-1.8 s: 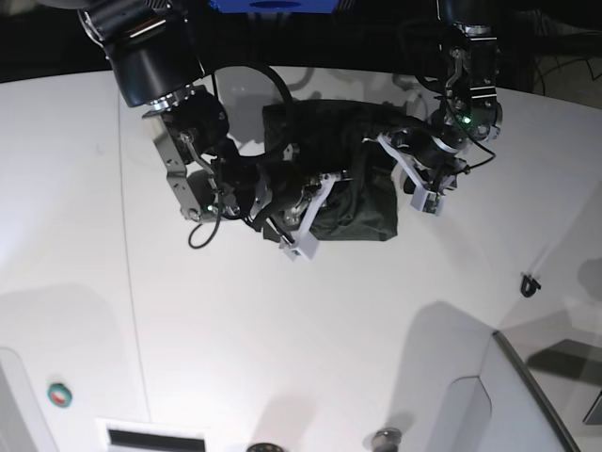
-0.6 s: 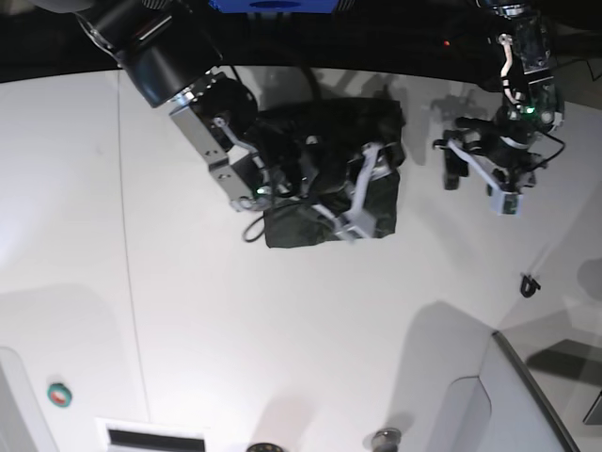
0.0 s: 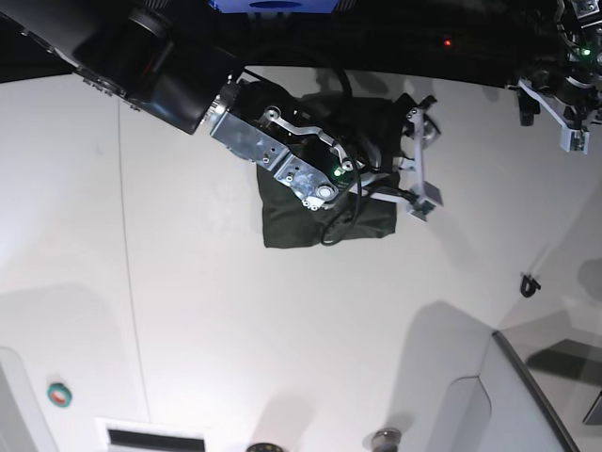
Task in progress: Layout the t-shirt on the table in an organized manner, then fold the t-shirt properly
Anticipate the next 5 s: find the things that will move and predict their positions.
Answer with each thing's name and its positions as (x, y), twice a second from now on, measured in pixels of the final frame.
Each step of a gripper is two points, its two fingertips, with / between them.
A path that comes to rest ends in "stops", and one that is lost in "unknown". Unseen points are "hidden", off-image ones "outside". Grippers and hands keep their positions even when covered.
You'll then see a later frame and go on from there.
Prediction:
robot's left gripper: (563, 127)/(528, 123) (564, 106)/(531, 105) (563, 110)/(530, 109) (562, 109)/(529, 109) (562, 109)/(529, 109) (562, 107)/(529, 107) (563, 108)/(530, 108) (562, 116)/(529, 115) stops
robot's right gripper: (437, 128)/(411, 153) (360, 197)/(338, 208) (320, 189)/(320, 189) (394, 203)/(394, 204) (403, 187)/(402, 188) (375, 229)/(374, 229) (375, 168)/(374, 168) (368, 144)/(363, 149) (369, 109)/(366, 113) (413, 125)/(400, 143) (408, 123)/(393, 146)

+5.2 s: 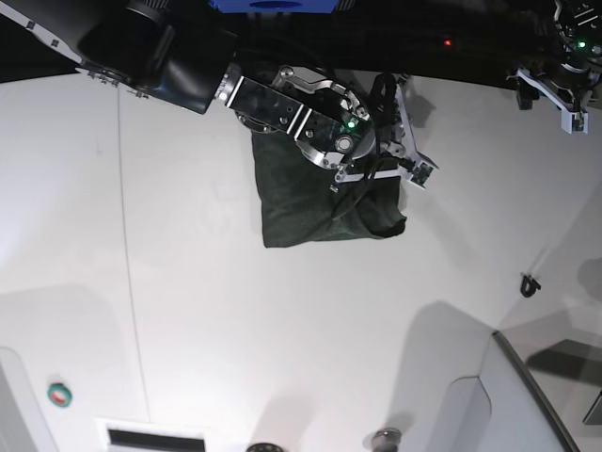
robot's left gripper: (559, 107)/(526, 107) (559, 107)/(526, 107) (558, 107)/(526, 108) (559, 115)/(527, 116) (559, 115)/(527, 116) (558, 112)/(525, 113) (558, 113)/(525, 114) (555, 117)/(523, 118) (423, 221)/(423, 221) (389, 211)/(389, 211) (404, 207)/(404, 207)
robot's right gripper: (403, 127)/(393, 142) (401, 129)/(395, 139) (392, 120)/(391, 122) (398, 103)/(397, 105) (416, 90)/(406, 114) (366, 239)/(365, 239) (338, 217)/(337, 218) (349, 229)/(348, 230) (280, 244)/(280, 244) (245, 245)/(244, 246) (292, 242)/(292, 242)

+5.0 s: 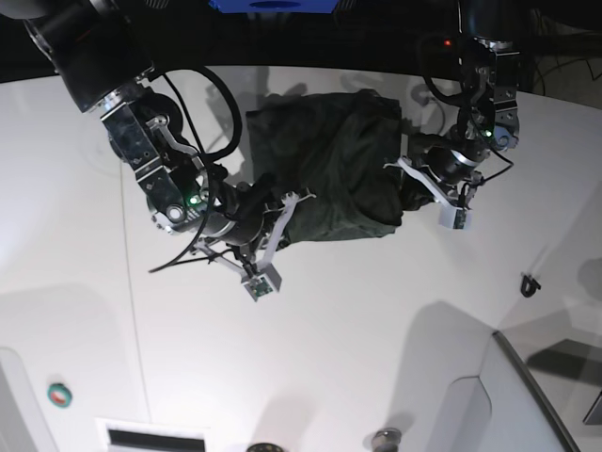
dark green t-shirt: (327, 168) (324, 169) (323, 169) (321, 169) (320, 168) (319, 167) (319, 167) (318, 167) (316, 166) (356, 168) (340, 165)
robot's left gripper: (404, 207)/(404, 207) (405, 210)/(405, 210) (439, 201)/(439, 201) (491, 182)/(491, 182) (486, 166)/(486, 166) (469, 183)/(469, 183) (489, 199)/(440, 189) (404, 180)/(361, 169) (368, 168)/(350, 165) (401, 179)/(397, 177) (369, 196)/(368, 191)
robot's right gripper: (292, 242)/(292, 242) (272, 227)/(272, 227) (288, 185)/(288, 185) (287, 173)/(287, 173) (284, 195)/(283, 195) (215, 208)/(215, 208) (203, 179)/(203, 179) (204, 170)/(203, 171) (204, 165)/(204, 165) (176, 169)/(175, 169) (161, 173)/(161, 173)

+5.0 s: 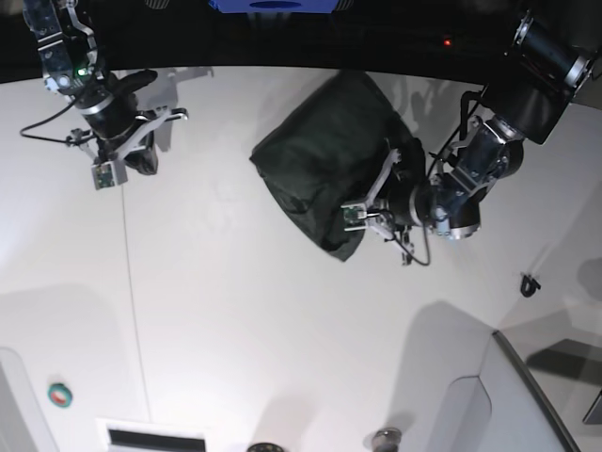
dark green t-shirt: (340, 165) (337, 192) (294, 176) (284, 171) (279, 167) (269, 158) (271, 160) (273, 162) stops
robot's left gripper: (369, 196)/(368, 191) (334, 220)/(334, 215) (283, 207)/(284, 201) (274, 204)/(275, 198) (272, 207)/(274, 200) (257, 222)/(266, 186) (256, 254)/(265, 217) (258, 255)/(268, 218) (277, 250)/(286, 214) (259, 248)/(264, 210) (329, 274)/(322, 245)
robot's right gripper: (161, 173)/(161, 173) (162, 169)/(161, 169) (156, 171)/(156, 171) (143, 174)/(142, 174) stops

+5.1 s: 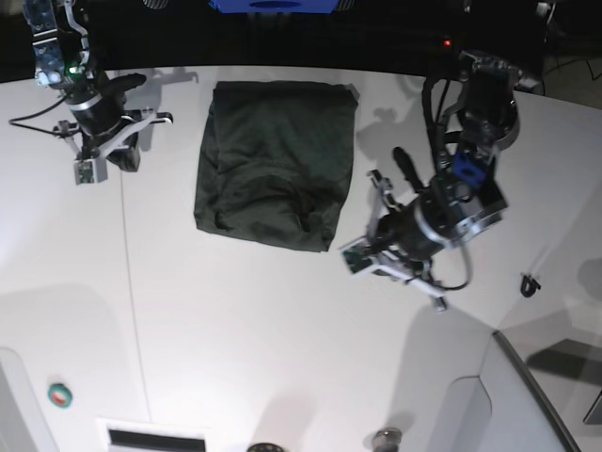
robot's left gripper: (368, 269)/(368, 269) (457, 184)/(457, 184) (467, 83)/(467, 83) (451, 9)/(451, 9) outside outside (398, 11)/(398, 11) (393, 15)/(393, 15) (392, 19)/(392, 19) outside outside
robot's right gripper: (142, 171)/(142, 171) (105, 145)/(105, 145) (106, 55)/(106, 55) (108, 15)/(108, 15) outside (135, 3)/(134, 4) outside outside outside outside outside

